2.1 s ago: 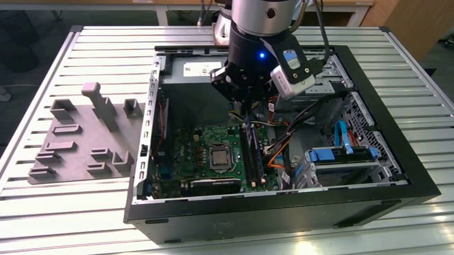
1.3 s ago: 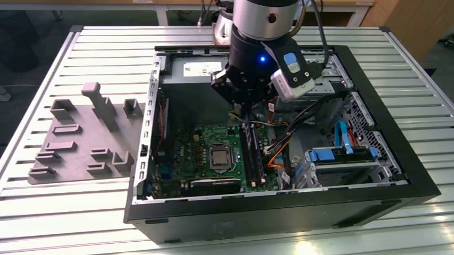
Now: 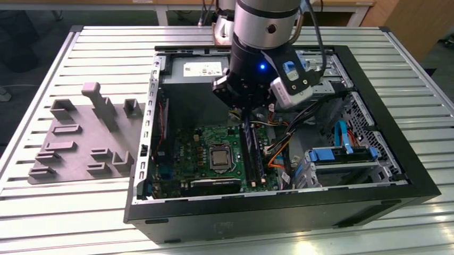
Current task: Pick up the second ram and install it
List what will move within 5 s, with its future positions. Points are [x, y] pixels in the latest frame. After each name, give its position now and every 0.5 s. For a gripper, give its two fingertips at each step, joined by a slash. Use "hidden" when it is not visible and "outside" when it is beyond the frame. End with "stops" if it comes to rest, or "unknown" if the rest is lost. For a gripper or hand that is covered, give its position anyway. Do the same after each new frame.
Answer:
black RAM stick: [248, 125] [247, 127] [247, 128] [247, 129] [247, 130] [247, 131] [247, 133] [247, 135] stops
gripper: [246, 125]/[244, 125] [246, 127]/[244, 127] [246, 128]/[244, 128] [246, 129]/[244, 129] [247, 129]/[244, 129] [247, 131]/[245, 131] [247, 133]/[245, 133] [247, 135]/[245, 135] stops

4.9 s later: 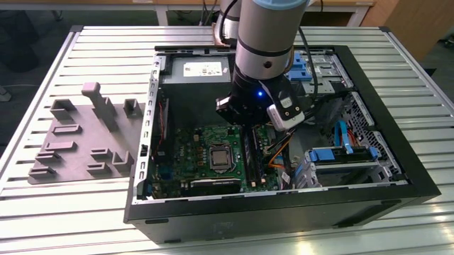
black RAM stick: [246, 138] [247, 139] [247, 141] [247, 143] [247, 144] [247, 144] [247, 145] [248, 146] stops
gripper: [247, 138]/[245, 138] [247, 139]/[245, 139] [247, 141]/[245, 141] [247, 144]/[245, 144] [248, 145]/[246, 145] [248, 145]/[246, 145] [248, 147]/[246, 147] [250, 148]/[248, 148] stops

